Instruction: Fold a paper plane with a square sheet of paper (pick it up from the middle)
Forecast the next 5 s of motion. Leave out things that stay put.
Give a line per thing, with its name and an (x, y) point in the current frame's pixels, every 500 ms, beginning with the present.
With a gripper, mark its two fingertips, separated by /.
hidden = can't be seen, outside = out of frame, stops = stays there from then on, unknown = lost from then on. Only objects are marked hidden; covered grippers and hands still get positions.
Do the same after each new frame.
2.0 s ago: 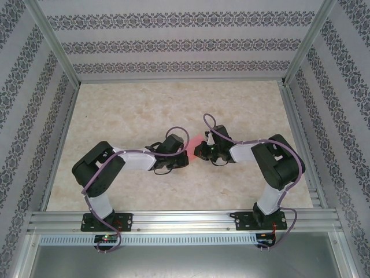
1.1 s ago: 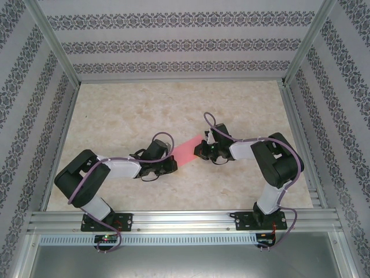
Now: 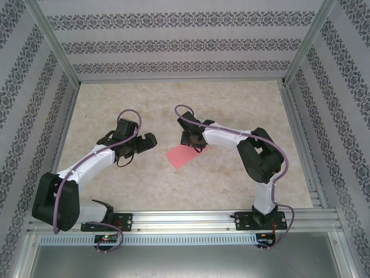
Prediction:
pink folded paper sheet: (187, 151) (176, 155) (172, 158) (175, 156) (178, 154) stops
robot's left gripper: (136, 150)/(153, 142) (133, 150)/(149, 142) (123, 150)/(139, 139) (124, 155)/(139, 143) (127, 155)/(142, 144) (140, 159)/(155, 150) (159, 168)/(171, 161) (165, 171)/(178, 165) (167, 171)/(181, 164) (170, 171)/(183, 165) (171, 170)/(185, 164)
robot's right gripper: (186, 141)/(196, 143) (172, 149)/(183, 148) (160, 150)/(167, 149) (157, 170)/(163, 170) (170, 174)/(176, 172) (176, 150)/(184, 149) (178, 145)/(184, 146) stops

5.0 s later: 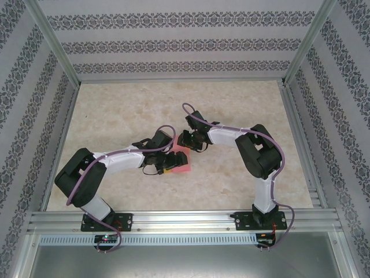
robot's left gripper: (171, 170)/(185, 164) (169, 170)/(184, 164) (172, 169)/(186, 163) (178, 164)/(188, 160) (181, 161)/(191, 157) (181, 160)/(188, 157) (181, 159)/(185, 158) stops
robot's right gripper: (179, 145)/(185, 147) (179, 145)/(185, 147) (179, 145)/(185, 147) (180, 146)/(185, 147) (181, 146)/(184, 148) (184, 143)/(188, 145) (187, 152)/(190, 153) (185, 154)/(188, 155) (186, 156)/(190, 158) (186, 158)/(187, 159) (187, 158)/(187, 158)

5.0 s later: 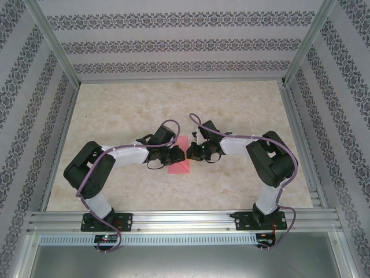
robot's left gripper: (181, 160)/(183, 159) (181, 161)/(184, 160) (181, 161)/(184, 160) (181, 162)/(183, 161) (181, 162)/(183, 161) (181, 162)/(182, 161) (180, 158)/(182, 157) (175, 158)/(177, 157) stops
robot's right gripper: (187, 158)/(187, 158) (187, 158)/(188, 158) (187, 158)/(188, 158) (186, 157)/(188, 158) (187, 152)/(189, 153) (186, 156)/(186, 156) (186, 156)/(186, 156) (186, 156)/(186, 156) (185, 154)/(185, 154) (181, 165)/(182, 165) (184, 169)/(184, 169)

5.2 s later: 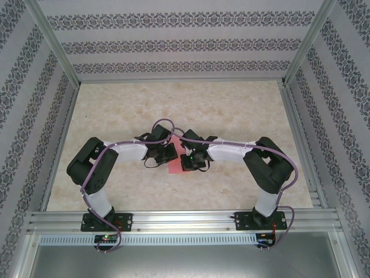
robot's left gripper: (174, 158)/(175, 158) (175, 158)/(175, 158) (175, 158)/(175, 158) (175, 158)/(176, 158) (175, 158)/(176, 158) (175, 158)/(176, 158) (175, 158)/(176, 158) (183, 161)/(184, 160) (184, 162)/(185, 161) (182, 162)/(183, 162) (175, 157)/(175, 157)

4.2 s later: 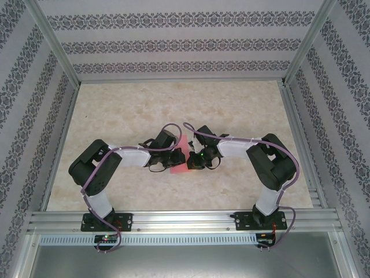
pink folded paper sheet: (179, 153) (178, 153) (177, 153) (174, 154) stops
robot's left gripper: (184, 162)/(185, 162) (180, 161)/(181, 161) (172, 156)/(173, 156) (159, 148)/(160, 148) (162, 153)/(163, 152) (167, 158)/(168, 158) (169, 155)/(170, 155) stops
robot's right gripper: (188, 169)/(188, 169) (188, 170)/(189, 170) (187, 169)/(188, 169) (181, 171)/(181, 171) (172, 171)/(173, 171) (170, 165)/(171, 165) (173, 167)/(174, 167) (171, 164)/(172, 164) (171, 165)/(173, 166) (179, 151)/(184, 152) (178, 156)/(180, 157)

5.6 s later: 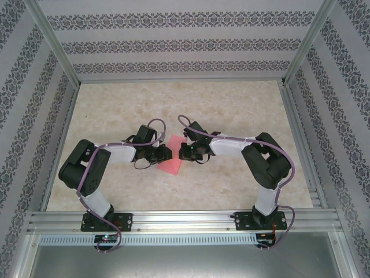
robot's right gripper: (180, 158)/(181, 158) (181, 159)/(182, 159) (181, 159)/(182, 159) (181, 159)/(182, 159) (176, 155)/(177, 155) (173, 168)/(173, 168) (175, 171)/(175, 171) stops

